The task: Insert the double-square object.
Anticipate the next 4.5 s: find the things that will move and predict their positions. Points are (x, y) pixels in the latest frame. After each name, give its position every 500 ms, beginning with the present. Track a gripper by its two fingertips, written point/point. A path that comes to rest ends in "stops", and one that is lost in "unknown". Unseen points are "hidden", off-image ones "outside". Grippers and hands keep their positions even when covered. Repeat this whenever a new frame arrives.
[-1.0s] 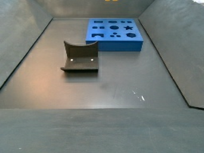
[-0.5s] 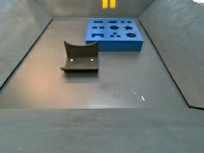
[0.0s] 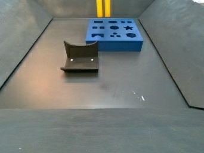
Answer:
yellow double-square peg: (103, 7) (98, 9) (94, 10) (95, 11) (97, 12) (95, 14) (94, 15) (95, 15) (95, 15) (96, 19)
robot gripper: outside outside outside outside outside (86, 5)/(101, 4) (86, 7)/(101, 5) (86, 7)/(101, 5) (86, 8)/(102, 7) (89, 13)/(103, 12)

